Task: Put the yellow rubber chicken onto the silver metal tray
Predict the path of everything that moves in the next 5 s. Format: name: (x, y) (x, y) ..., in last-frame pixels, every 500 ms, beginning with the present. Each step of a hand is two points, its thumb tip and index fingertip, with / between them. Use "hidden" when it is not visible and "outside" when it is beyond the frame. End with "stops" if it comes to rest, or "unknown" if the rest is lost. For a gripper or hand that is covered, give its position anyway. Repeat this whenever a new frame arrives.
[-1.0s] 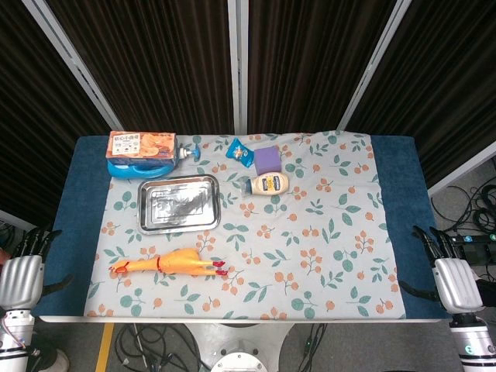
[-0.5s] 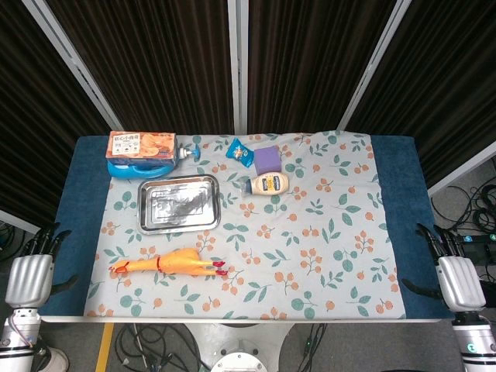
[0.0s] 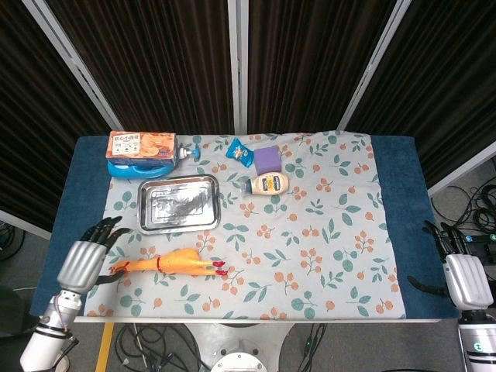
yellow rubber chicken: (171, 263) (171, 263) (171, 263) (172, 257) (193, 248) (226, 241) (241, 241) (241, 238) (239, 237) (238, 239) (236, 241)
left robot hand: (124, 271)/(131, 230) (160, 278)/(168, 244) (154, 271)/(158, 252) (150, 270)/(150, 257) (165, 262)/(170, 247) (195, 252)/(200, 236) (210, 250)/(215, 235) stops
right robot hand: (408, 277)/(425, 221) (410, 279)/(426, 223) (409, 281)/(425, 225) (408, 281)/(424, 224) (371, 273)/(372, 216) (315, 262)/(302, 205) (269, 258)/(250, 205) (252, 255)/(235, 205) (251, 250)/(236, 205) (249, 244)/(239, 222) (247, 247)/(237, 226)

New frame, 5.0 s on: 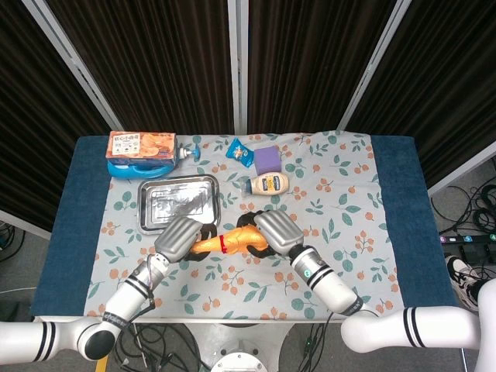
yellow rubber chicken: (236, 241) (236, 240) (235, 240) (232, 241) (232, 241) (223, 235) (199, 209) (182, 196) (178, 199) (166, 205) (164, 205)
left robot hand: (209, 251)/(215, 236) (209, 250)/(215, 235) (209, 251)/(214, 236) (210, 253)/(215, 237) (209, 254)/(215, 236) (196, 247)/(204, 229) (173, 223)/(178, 205) (164, 213)/(163, 187) (167, 218)/(162, 173) (168, 212)/(160, 164) (107, 229)/(96, 184)
right robot hand: (247, 247)/(237, 226) (252, 260)/(233, 205) (250, 254)/(234, 206) (244, 246)/(234, 226) (243, 247)/(233, 223) (250, 252)/(235, 201) (295, 242)/(282, 182) (321, 243)/(314, 183) (338, 243)/(337, 182) (349, 243)/(352, 183) (398, 236)/(393, 205)

